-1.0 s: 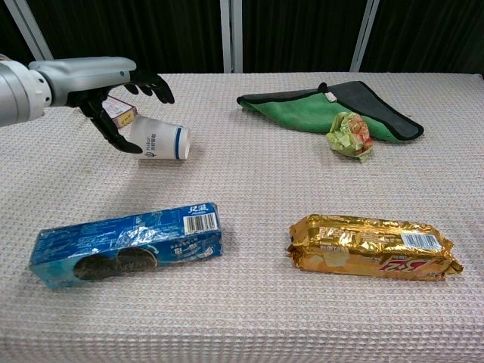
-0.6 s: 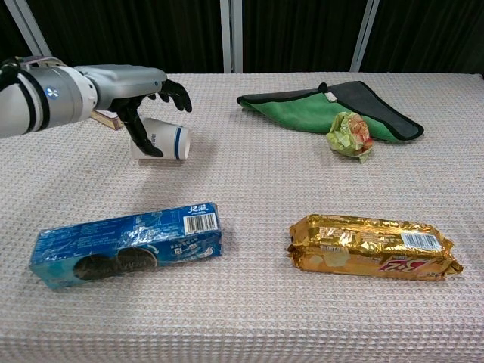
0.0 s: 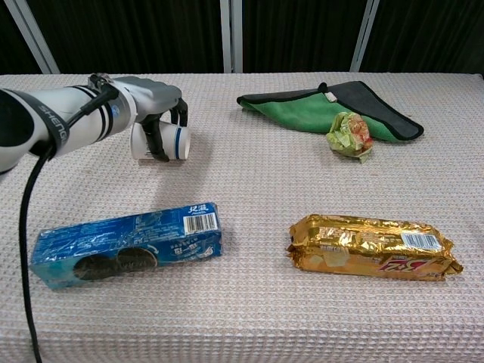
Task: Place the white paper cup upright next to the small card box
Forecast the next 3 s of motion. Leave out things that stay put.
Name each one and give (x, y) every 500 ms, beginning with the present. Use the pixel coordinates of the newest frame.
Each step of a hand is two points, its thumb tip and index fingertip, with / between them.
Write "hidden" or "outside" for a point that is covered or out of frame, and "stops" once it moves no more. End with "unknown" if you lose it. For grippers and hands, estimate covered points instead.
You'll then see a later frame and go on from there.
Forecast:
white paper cup: (159, 140) (163, 133) (171, 111) (151, 126) (128, 117) (118, 130) (119, 130)
five-fingered robot hand: (167, 160)/(184, 127) (173, 148)/(182, 116) (187, 114)/(176, 83) (167, 133)/(156, 96) (136, 126)/(139, 84) (82, 119)/(85, 91) outside

